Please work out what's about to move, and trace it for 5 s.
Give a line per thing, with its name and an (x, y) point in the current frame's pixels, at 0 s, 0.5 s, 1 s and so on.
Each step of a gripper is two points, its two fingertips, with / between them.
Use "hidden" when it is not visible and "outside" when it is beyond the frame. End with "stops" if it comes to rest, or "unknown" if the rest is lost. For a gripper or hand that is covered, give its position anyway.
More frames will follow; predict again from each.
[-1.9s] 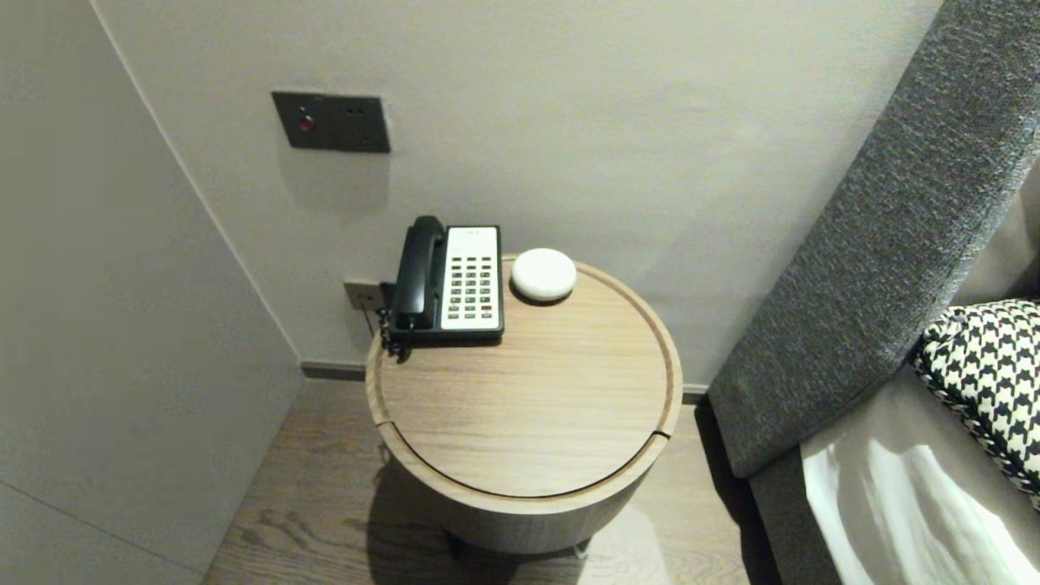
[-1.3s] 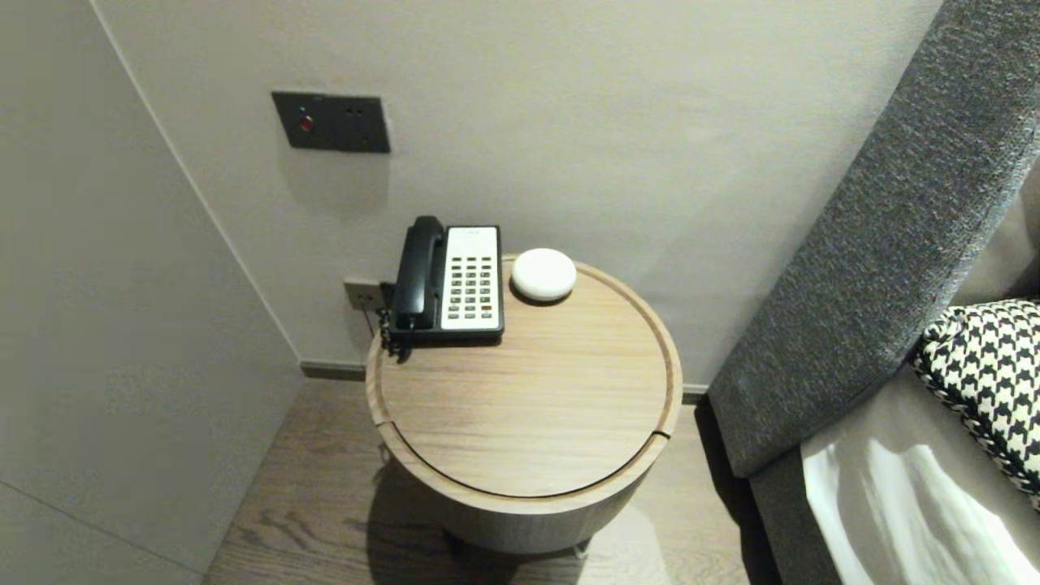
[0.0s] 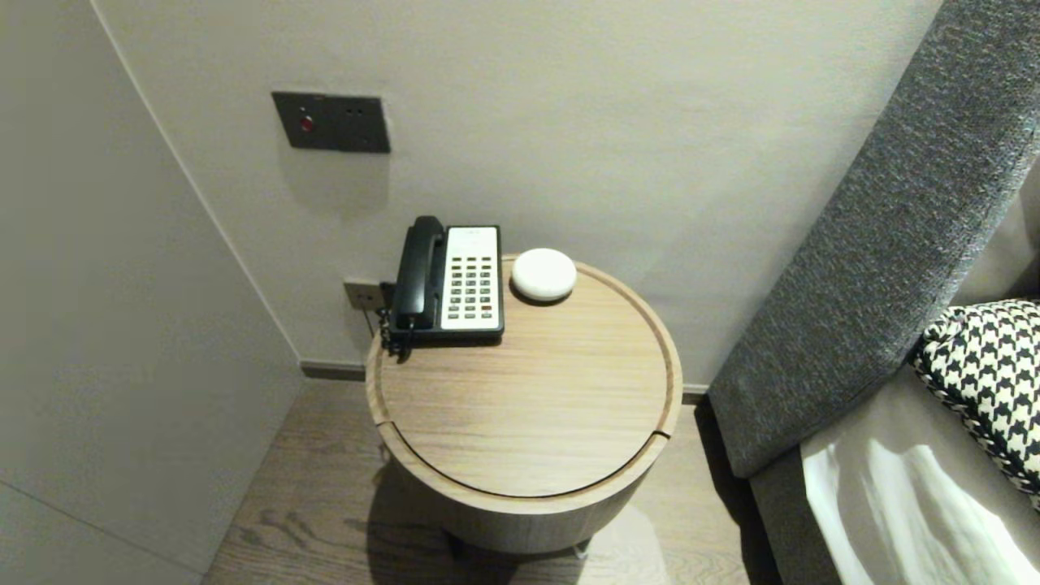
robot's left gripper: outside outside outside outside outside (308, 522)/(311, 522) (392, 453)/(394, 453) (427, 463)/(429, 463) (439, 464)/(441, 464) (437, 481)/(439, 480) (445, 498)/(447, 498)

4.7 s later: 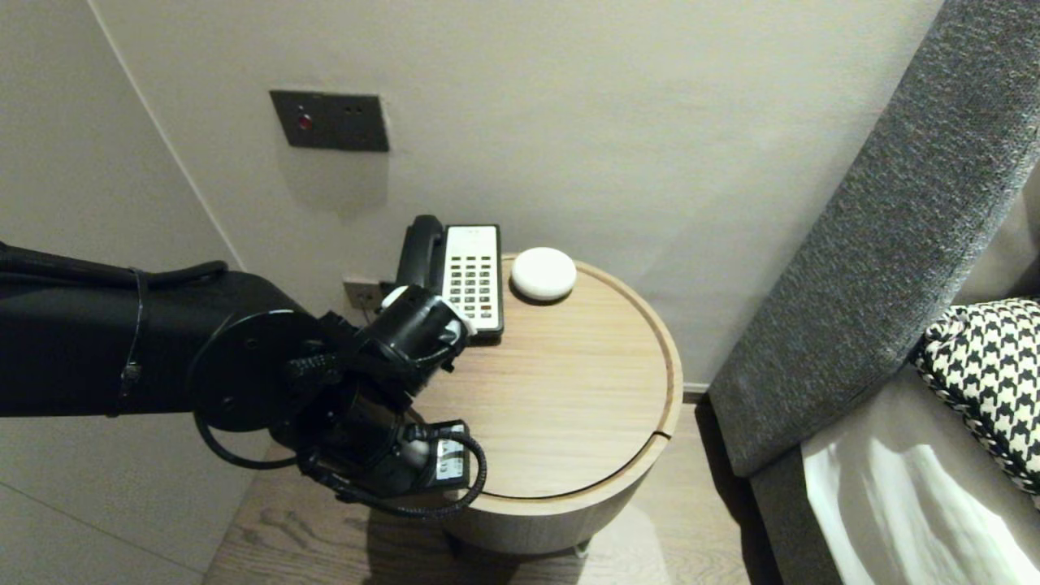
round white device: hidden hidden hidden hidden hidden (478, 522) (476, 547) (473, 567) (471, 580) stops
curved wooden drawer: (522, 462) (522, 462) (522, 462) (522, 462) (522, 497) (522, 525) (522, 548) (522, 567) (522, 580) stops
robot's left gripper: (442, 487)/(443, 487) (449, 495)/(450, 495) (463, 463)/(465, 463) (459, 473)/(461, 473) (443, 504)/(445, 504) (433, 551)/(435, 551) outside outside outside outside (418, 526)/(420, 527)

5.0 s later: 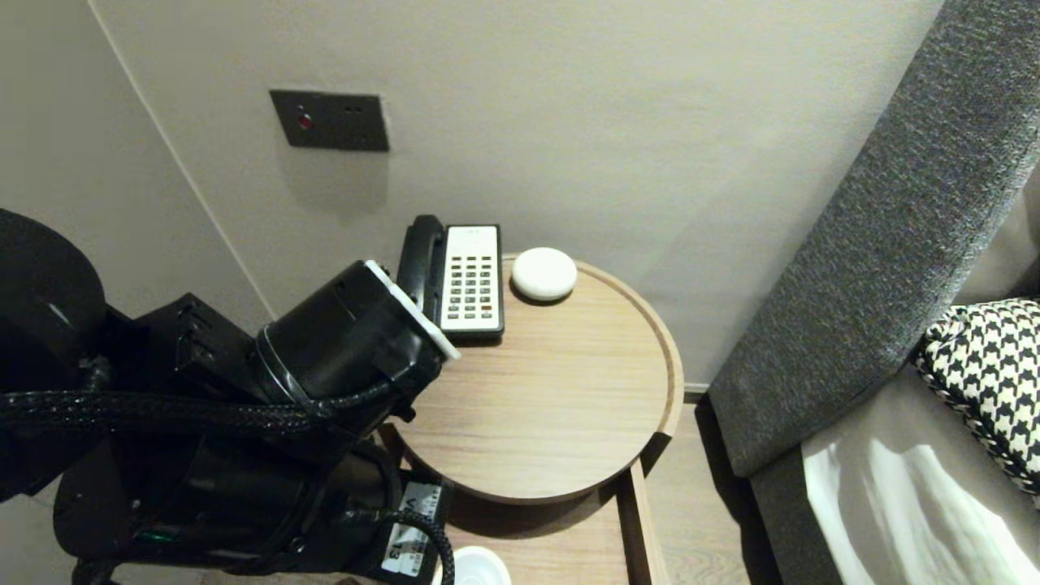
round white device: (471, 580) (471, 580) (471, 580) (471, 580) hidden hidden hidden hidden hidden hidden (491, 568)
robot's left gripper: (418, 526)/(420, 527) (428, 561)/(445, 567) outside outside outside outside outside outside outside outside outside

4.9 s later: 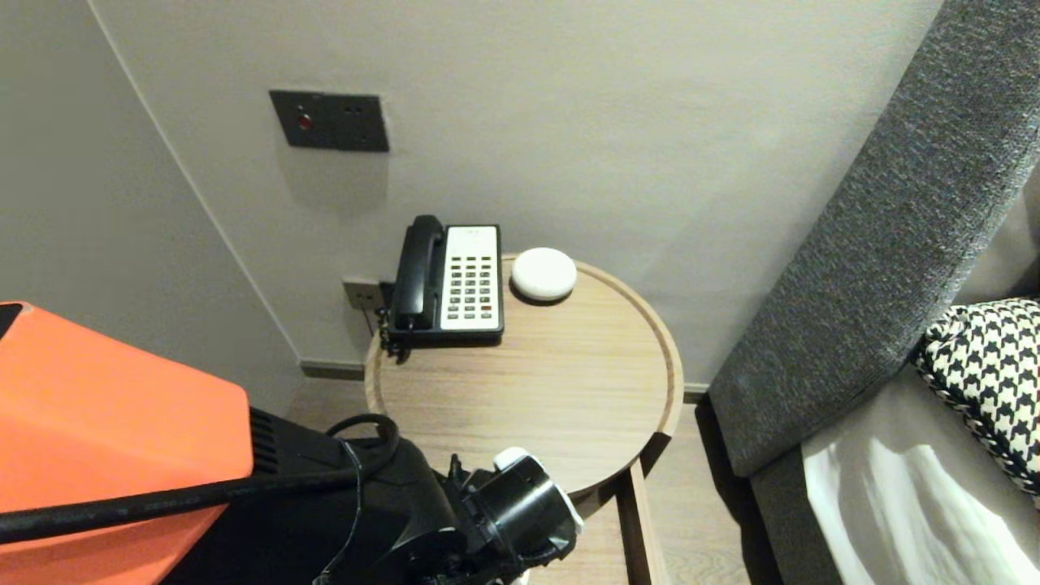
round white device: (491, 569) (492, 567) (492, 566) (492, 566) (492, 566) hidden hidden hidden hidden (481, 559) (478, 520)
robot's left gripper: outside outside outside outside (444, 573)/outside (446, 560)/outside (454, 554)/outside (462, 561)/outside (463, 556)/outside (436, 569)/outside (430, 515)/(519, 555)

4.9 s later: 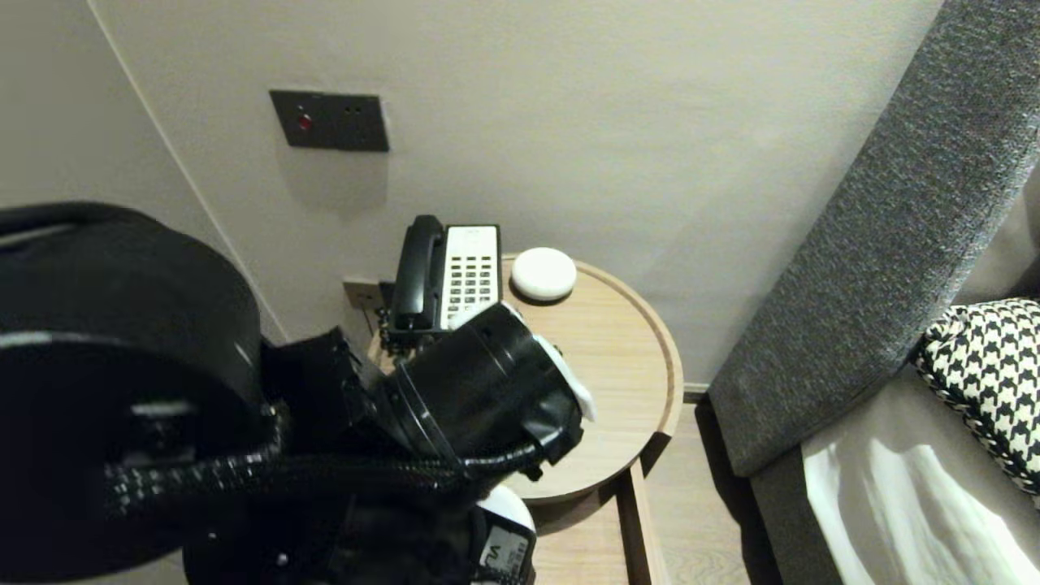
round white device: (481, 530) (460, 457) (461, 435) (469, 433) (478, 424) (481, 423) stops
robot's left gripper: (434, 531)/(522, 574) (417, 433)/(499, 445) (428, 426)/(501, 435) (435, 426)/(506, 435) (444, 419)/(515, 426) (449, 420)/(518, 426) (446, 420)/(523, 426) (444, 391)/(535, 394) (368, 382)/(428, 383) (270, 552)/(273, 552) outside

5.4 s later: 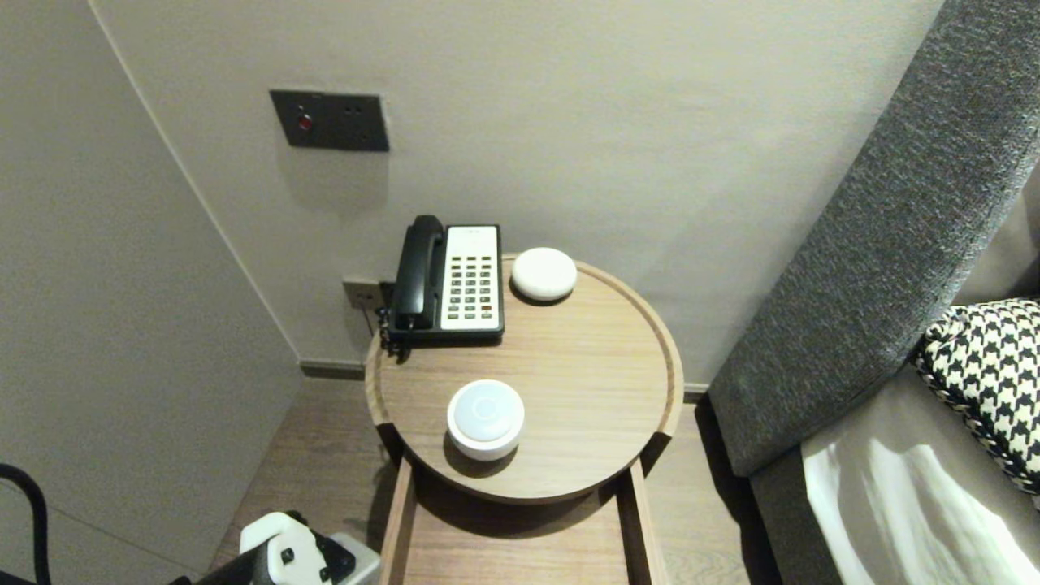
curved wooden drawer: (522, 580) (522, 577) (522, 573) (522, 568) (522, 539) (522, 509) (522, 492) stops
robot's left gripper: outside outside outside outside outside (418, 555)/(419, 556) (422, 513)/(423, 514) (421, 499)/(423, 499) (396, 573)/(398, 574) (422, 564)/(423, 565) (419, 536)/(420, 536)

